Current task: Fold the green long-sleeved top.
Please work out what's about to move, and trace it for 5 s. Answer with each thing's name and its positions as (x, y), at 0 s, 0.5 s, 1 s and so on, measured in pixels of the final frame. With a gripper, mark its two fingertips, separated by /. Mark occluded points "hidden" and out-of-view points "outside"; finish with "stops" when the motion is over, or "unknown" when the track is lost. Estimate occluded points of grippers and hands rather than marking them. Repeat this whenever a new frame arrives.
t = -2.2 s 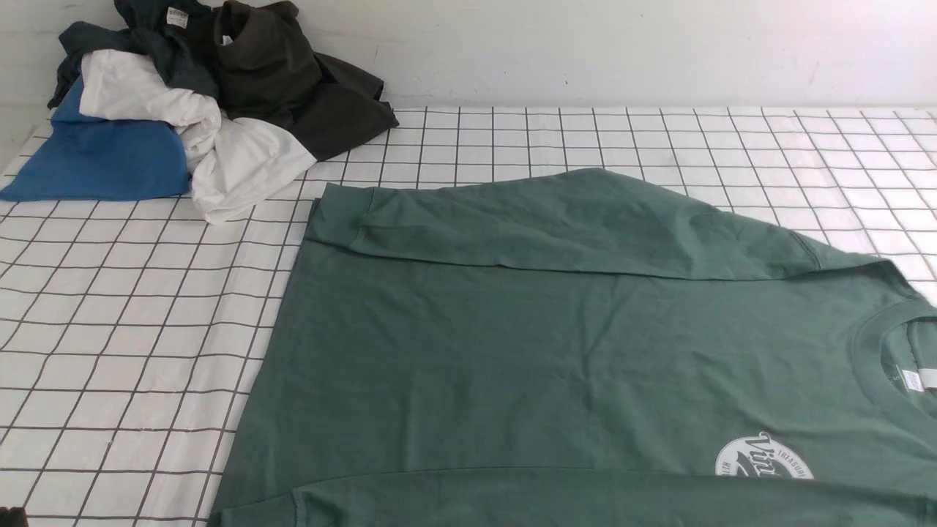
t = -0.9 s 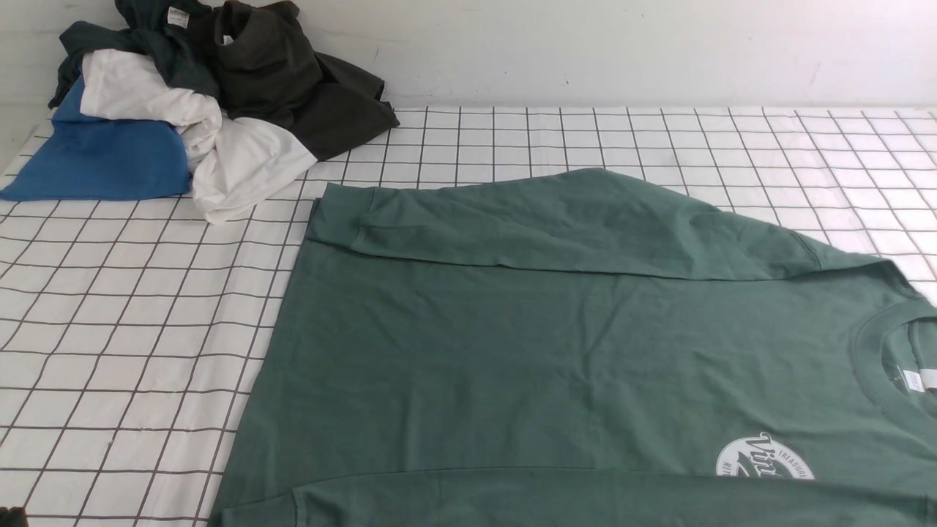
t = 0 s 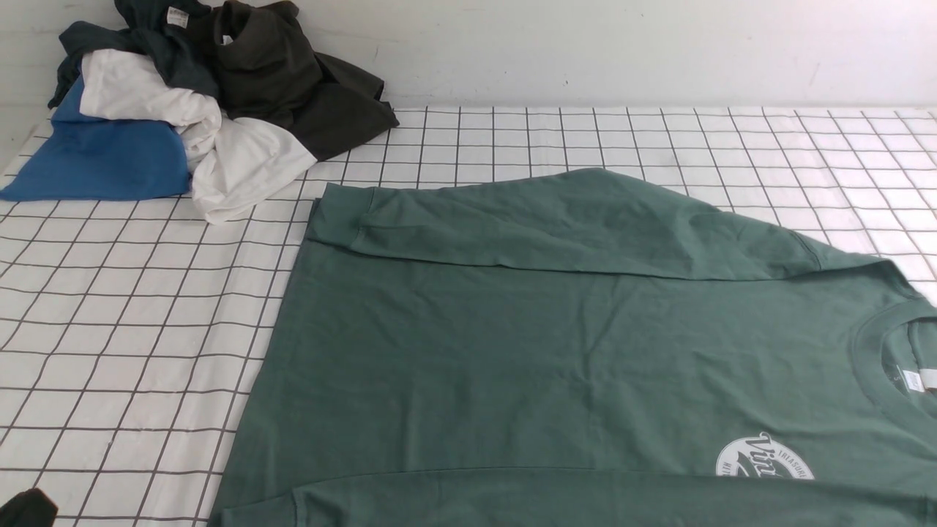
robot's left gripper: (36, 515)/(36, 515) (77, 483)/(77, 482) (77, 422)/(77, 422) (138, 462)/(138, 462) (189, 503)/outside (217, 518)/outside (232, 523)/outside (243, 476)/(246, 477) (287, 280)/(290, 282) (305, 294)/(308, 296) (289, 255)/(323, 263)
robot's right gripper: outside outside outside outside outside outside (829, 525)/(829, 525) (830, 524)/(830, 524) (867, 486)/(867, 486) (886, 489)/(886, 489) (868, 364)/(868, 364)

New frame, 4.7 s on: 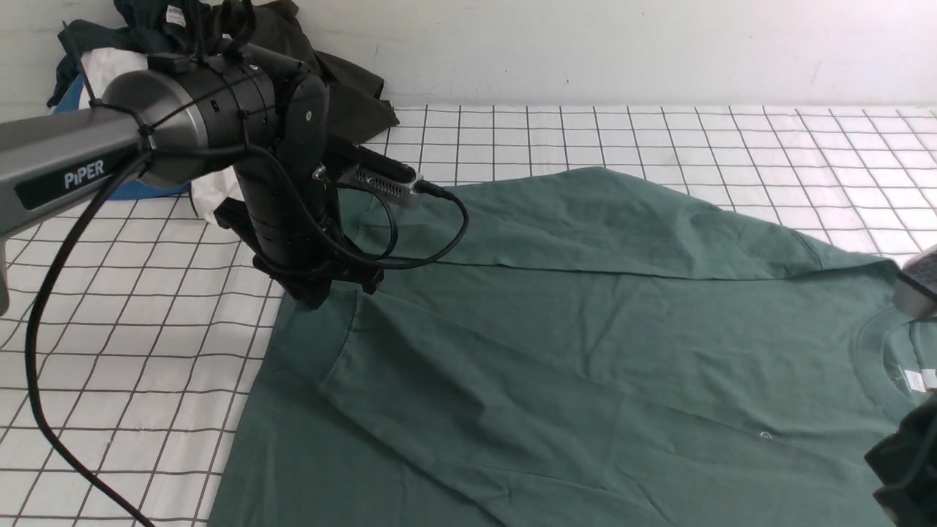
robot's left gripper: (307, 295)/(317, 300) (292, 215)/(332, 220) (312, 221)/(348, 226) (325, 219)/(346, 222) (331, 215)/(334, 216) (320, 209)/(323, 209) (256, 362)/(260, 363) (260, 391)/(303, 424) outside outside outside
robot's right gripper: (885, 468)/(885, 468) (819, 298)/(819, 298) (798, 299)/(798, 299) (798, 301)/(798, 301) (800, 303)/(800, 303) (846, 287)/(846, 287) (896, 286)/(896, 286) (831, 316)/(831, 316) (807, 519)/(807, 519) stops

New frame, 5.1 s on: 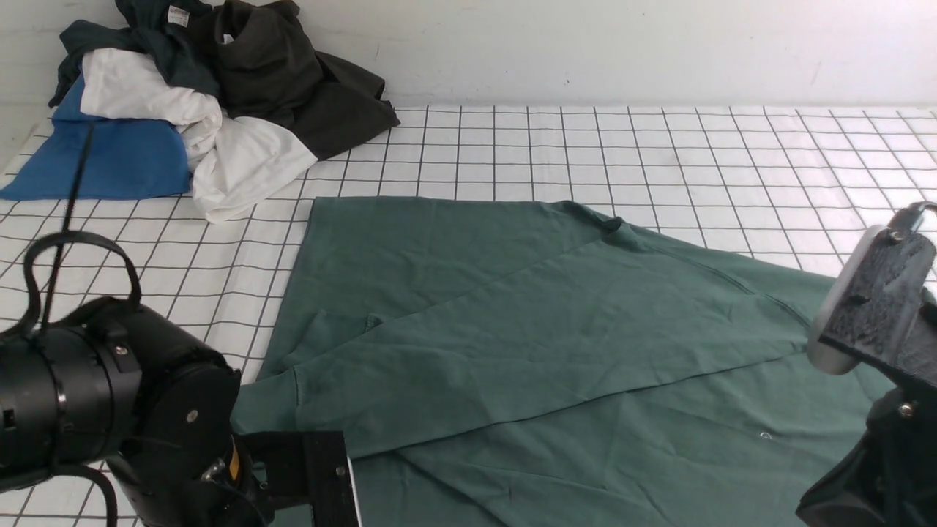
green long-sleeved top: (577, 388) (562, 395) (562, 395) (562, 395) (561, 388) (558, 352) (554, 316) (556, 305) (558, 299) stops
robot's left gripper: outside outside outside outside outside (205, 433)/(206, 435) (231, 212)/(232, 214) (276, 180)/(278, 182) (282, 205)/(283, 206) (290, 193)/(298, 201) (255, 110)/(290, 125)
robot's right gripper: (815, 513)/(815, 513) (833, 522)/(842, 487) outside outside outside (796, 433)/(796, 430) (761, 253)/(762, 251) (730, 220)/(731, 218) (711, 214)/(712, 212) (713, 236)/(722, 230) (692, 211)/(718, 199)

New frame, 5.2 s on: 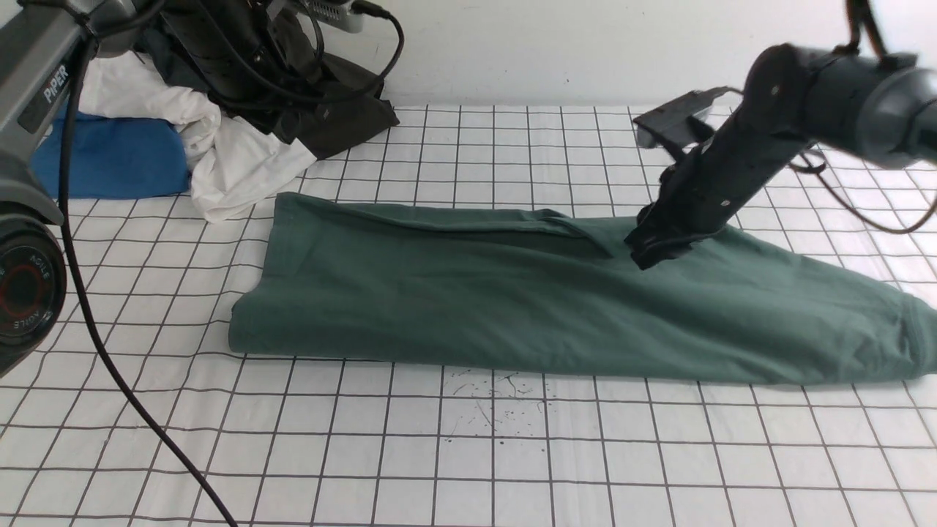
green long-sleeved top: (559, 294) (559, 291) (559, 291) (559, 291) (559, 291) (566, 289) (589, 272) (509, 284) (484, 290) (480, 292) (477, 294)
robot's left gripper: (275, 128)/(292, 136) (298, 142)/(298, 142) (351, 139)/(351, 139) (429, 145)/(429, 145) (317, 81)/(317, 81) (232, 166)/(233, 166) (237, 158)/(237, 158) (222, 152)/(222, 152) (166, 111)/(166, 111) outside outside
robot's right gripper: (642, 257)/(658, 247) (640, 185)/(649, 183) (861, 146)/(873, 145) (933, 299)/outside (866, 357)/outside (896, 336)/(908, 337) (912, 94)/(915, 93) (439, 152)/(441, 151) (315, 209)/(343, 198) (459, 4)/outside (550, 144)/(550, 144)

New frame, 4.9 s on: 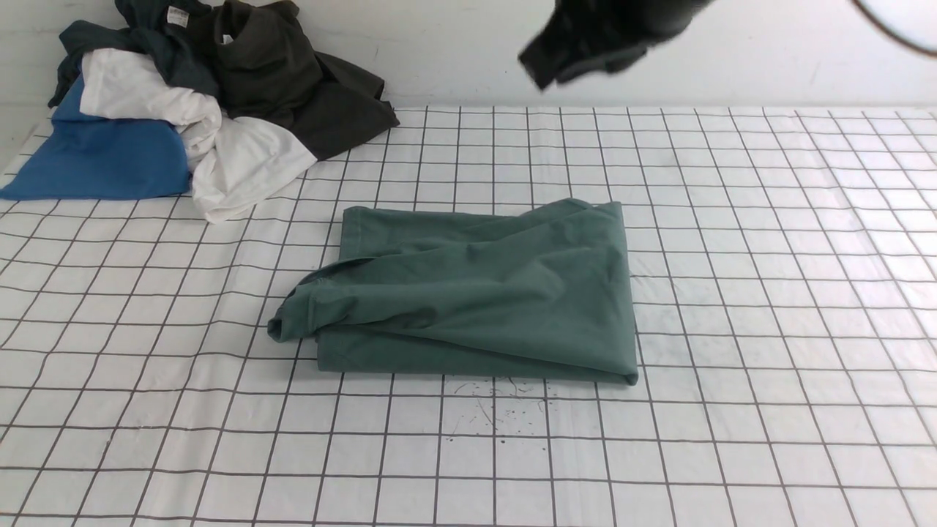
robot's right gripper: (559, 62)/(559, 62) (453, 299)/(453, 299) (446, 254)/(446, 254) (612, 49)/(612, 49) (931, 144)/(931, 144) outside outside outside outside stops

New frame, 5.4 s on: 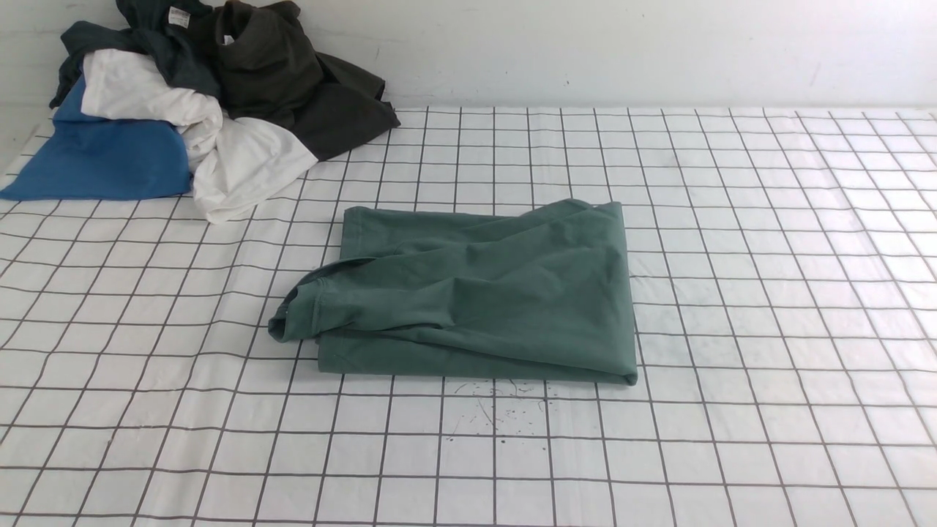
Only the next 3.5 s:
robot's left gripper: outside (23, 508)/(23, 508) outside outside outside outside stops

